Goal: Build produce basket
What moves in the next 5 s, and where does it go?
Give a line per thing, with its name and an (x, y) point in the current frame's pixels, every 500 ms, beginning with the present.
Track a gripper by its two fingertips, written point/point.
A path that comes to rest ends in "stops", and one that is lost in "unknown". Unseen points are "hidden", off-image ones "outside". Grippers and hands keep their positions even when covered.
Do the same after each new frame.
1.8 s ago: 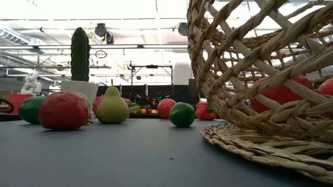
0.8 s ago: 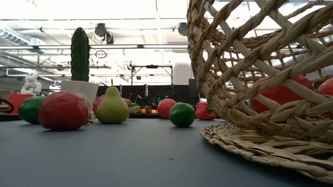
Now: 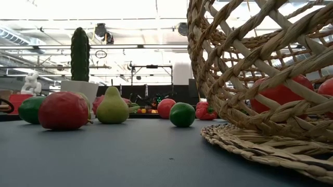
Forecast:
large red tomato: hidden hidden hidden hidden hidden hidden hidden hidden (279, 3) (283, 35) (280, 72)
robot's right gripper: outside outside outside outside outside outside outside outside outside outside outside/(259, 2)

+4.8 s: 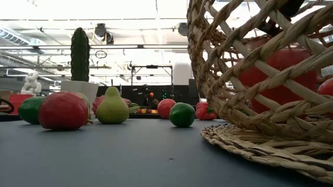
large red tomato: (277, 70) (284, 75) (291, 81) (301, 78) (307, 77) stops
robot's left gripper: outside outside (112, 34)/(124, 17) (119, 44)/(136, 24) (125, 50)/(144, 33) (129, 57)/(151, 42) (129, 57)/(151, 42) (128, 59)/(150, 45) (120, 64)/(143, 53) (116, 68)/(141, 58) (148, 75)/(166, 63)
robot's right gripper: outside/(261, 4) outside outside outside outside outside outside outside outside outside outside

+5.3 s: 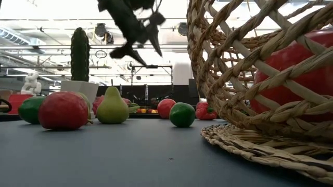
red apple: (168, 109) (168, 109) (168, 109) (168, 109) (168, 109) (168, 109) (168, 109) (168, 109) (166, 109) (163, 109) (154, 108)
robot's left gripper: (149, 68)/(162, 58) (108, 53)/(126, 38) (135, 47)/(155, 30) (160, 40)/(171, 26) (154, 45)/(160, 42) (154, 60)/(157, 59) (155, 93)/(163, 93) (158, 94)/(170, 92) (154, 94)/(169, 93) (143, 102)/(156, 102) (147, 86)/(162, 82)
robot's right gripper: outside outside outside outside/(226, 5) (218, 7)/(221, 13) (220, 10)/(224, 16) (219, 12)/(223, 19) (218, 12)/(223, 19) stops

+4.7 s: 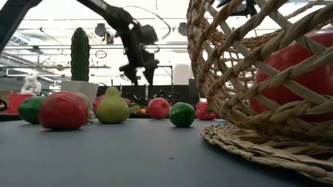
red apple: (159, 109) (151, 108) (159, 108) (173, 109) (168, 109) (164, 108) (169, 108) (181, 108) (185, 108) (183, 108) (178, 108)
robot's left gripper: (140, 88)/(153, 88) (147, 93)/(161, 89) (151, 95)/(165, 91) (144, 101)/(159, 98) (161, 94)/(175, 88) (154, 106)/(168, 104) (156, 90)/(169, 86) (164, 101)/(178, 96) (160, 93)/(173, 86) (174, 93)/(189, 84) (167, 102)/(183, 95)
robot's right gripper: (217, 10)/(221, 17) (216, 12)/(220, 19) (216, 12)/(219, 20) (215, 12)/(219, 19) (213, 13)/(217, 21) (213, 13)/(217, 21) (213, 13)/(217, 21) (211, 15)/(215, 24) (211, 13)/(214, 21) (210, 13)/(214, 21) (210, 9)/(213, 19)

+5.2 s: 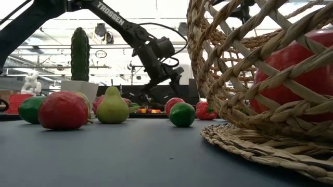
robot's left gripper: (164, 104)/(181, 97) (158, 106)/(175, 101) (159, 110)/(176, 103) (160, 111)/(180, 102) (167, 108)/(181, 102) (169, 111)/(179, 107) (165, 105)/(174, 100) (161, 96)/(168, 92) (160, 98)/(168, 95) (164, 97)/(173, 92) (167, 82)/(183, 74)
robot's right gripper: (210, 9)/(213, 18) (210, 9)/(213, 18) (210, 9)/(213, 18) (212, 1)/(214, 11) outside/(220, 1) outside/(222, 1) outside/(224, 1) outside/(224, 2) stops

